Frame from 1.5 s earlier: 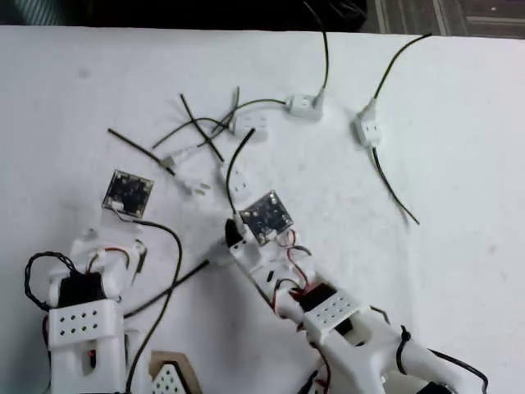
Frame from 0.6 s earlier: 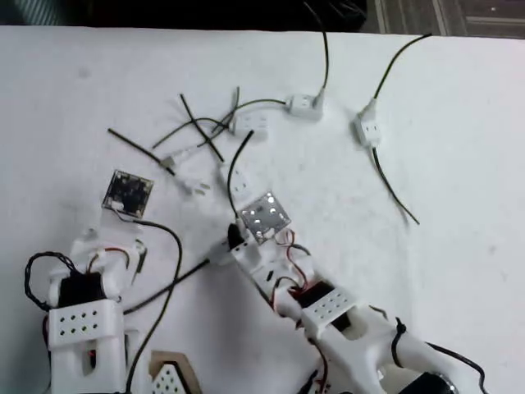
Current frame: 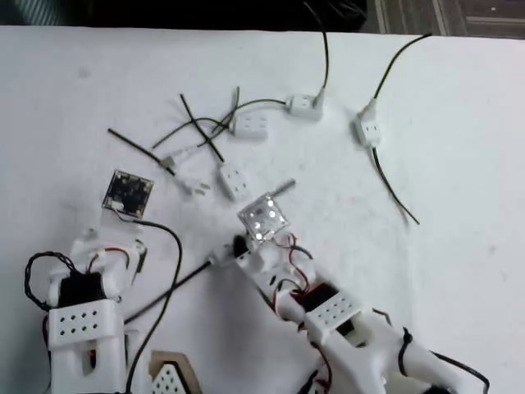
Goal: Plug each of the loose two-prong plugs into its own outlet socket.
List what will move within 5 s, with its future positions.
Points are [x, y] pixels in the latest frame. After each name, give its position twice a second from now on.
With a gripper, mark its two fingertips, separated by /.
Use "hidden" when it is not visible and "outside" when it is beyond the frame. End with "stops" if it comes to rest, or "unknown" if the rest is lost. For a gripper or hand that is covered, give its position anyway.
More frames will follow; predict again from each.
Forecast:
white outlet socket with cord: [229, 251] [228, 250] [228, 250] [253, 200] [296, 140] [336, 136] [348, 149] stops
white two-prong plug with cord: [249, 238] [247, 234] [244, 231] [270, 181] [315, 127] [353, 129] [363, 143] stops
white outlet socket with cord: [233, 179] [233, 179] [233, 179] [233, 179] [233, 179] [233, 179] [233, 179] [233, 179] [232, 178] [238, 179] [251, 210]
white two-prong plug with cord: [181, 155] [181, 155] [181, 155] [181, 155] [181, 155] [181, 155] [181, 155] [181, 155] [181, 155] [181, 158] [185, 172]
left gripper: [115, 254]/[125, 256] [115, 254]/[125, 256] [115, 254]/[125, 256] [115, 254]/[125, 256] [115, 254]/[125, 256] [115, 254]/[125, 256] [115, 254]/[125, 256] [115, 254]/[125, 256] [115, 254]/[125, 256] [104, 257]/[114, 259] [61, 270]/[71, 269]
right gripper: [238, 237]/[254, 232] [238, 236]/[253, 230] [237, 234]/[251, 228] [262, 187]/[277, 180] [308, 134]/[323, 131] [346, 132]/[364, 132] [311, 158]/[332, 153] [236, 181]/[259, 168] [223, 183]/[242, 170] [231, 188]/[246, 173] [247, 220]/[256, 201]

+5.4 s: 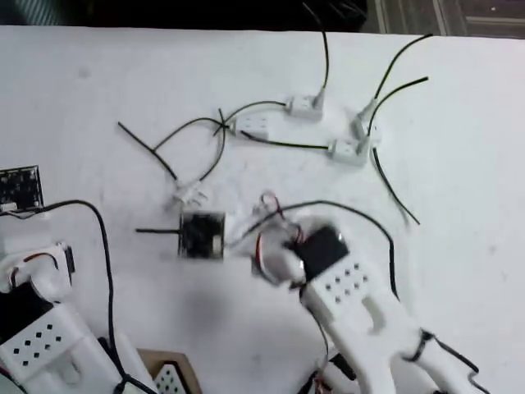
white outlet socket with cord: [256, 238] [242, 258] [240, 257] [241, 251] [239, 245] [237, 238] [235, 233] [233, 230] [235, 229] [242, 238] [242, 238]
left gripper: [54, 272]/[64, 270] [66, 282]/[76, 280] [70, 284]/[80, 282] [72, 284]/[82, 282] [75, 284]/[85, 282] [80, 283]/[89, 282] stops
right gripper: [256, 250]/[258, 228] [246, 269]/[243, 247] [244, 268]/[244, 247] [245, 262]/[249, 241] [246, 254]/[255, 236] [248, 245]/[262, 230] [239, 238]/[256, 225] [224, 232]/[241, 218] [213, 228]/[230, 214] [212, 211]/[229, 200] [205, 179]/[226, 174]

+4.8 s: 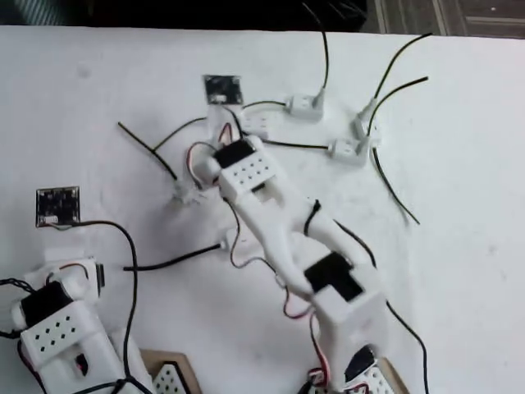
white two-prong plug with cord: [188, 192] [188, 192] [194, 191] [213, 192] [248, 189] [301, 191] [322, 220] [316, 221] [310, 222] [308, 216] [307, 210]
right gripper: [205, 181]/[227, 176] [206, 175]/[224, 170] [209, 168]/[223, 164] [220, 160]/[230, 157] [252, 155]/[258, 153] [306, 162]/[313, 161] [325, 191]/[332, 189] [319, 205]/[329, 202] [313, 220]/[326, 214] [309, 223]/[324, 214] [304, 226]/[322, 213]

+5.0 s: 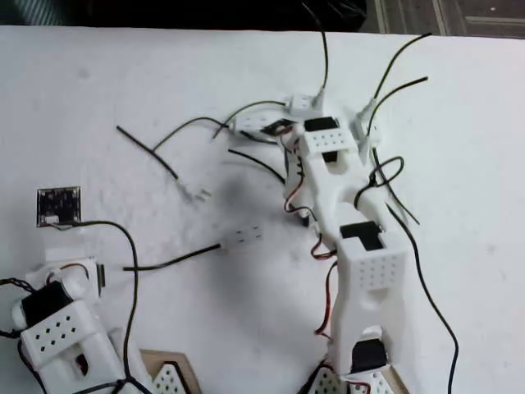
white two-prong plug with cord: [307, 210] [311, 214] [315, 218] [317, 220] [317, 220] [327, 216] [330, 216] [330, 216] [333, 215] [337, 213] [328, 221]
right gripper: [304, 226]/[322, 213] [311, 233]/[326, 217] [317, 240]/[330, 220] [320, 243]/[331, 221] [317, 238]/[327, 218] [322, 224]/[333, 211] [325, 215]/[337, 208] [327, 216]/[339, 209] [329, 219]/[341, 210] [332, 221]/[343, 211] [326, 231]/[337, 219]

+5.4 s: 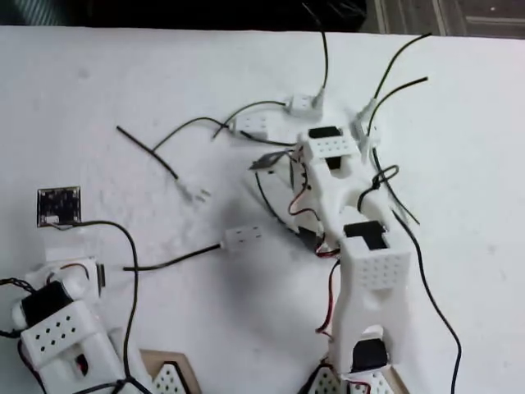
white two-prong plug with cord: [310, 237] [300, 237] [305, 236] [333, 236] [342, 237] [328, 233] [320, 226] [316, 223] [303, 221] [283, 219] [275, 223]
right gripper: [313, 249]/[323, 236] [304, 250]/[316, 237] [308, 250]/[321, 238] [332, 247]/[346, 238] [340, 245]/[354, 238] [328, 245]/[341, 236] [320, 241]/[332, 232] [313, 238]/[326, 230] [302, 235]/[315, 227] [282, 230]/[296, 223] [268, 223]/[283, 219]

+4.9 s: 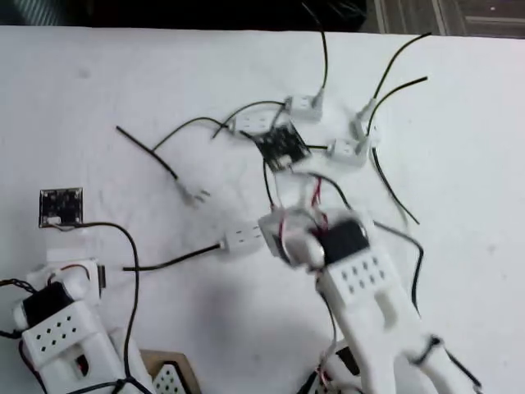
white two-prong plug with cord: [278, 223] [264, 222] [259, 222] [258, 222] [258, 219] [260, 214] [261, 212] [259, 212] stops
right gripper: [272, 226]/[286, 222] [252, 213]/[269, 209] [247, 213]/[263, 209] [246, 214]/[263, 210] [246, 211]/[263, 207] [249, 207]/[265, 204] [250, 206]/[266, 203] [248, 206]/[265, 203] [247, 207]/[264, 204] [245, 202]/[262, 199] [245, 203]/[262, 199]

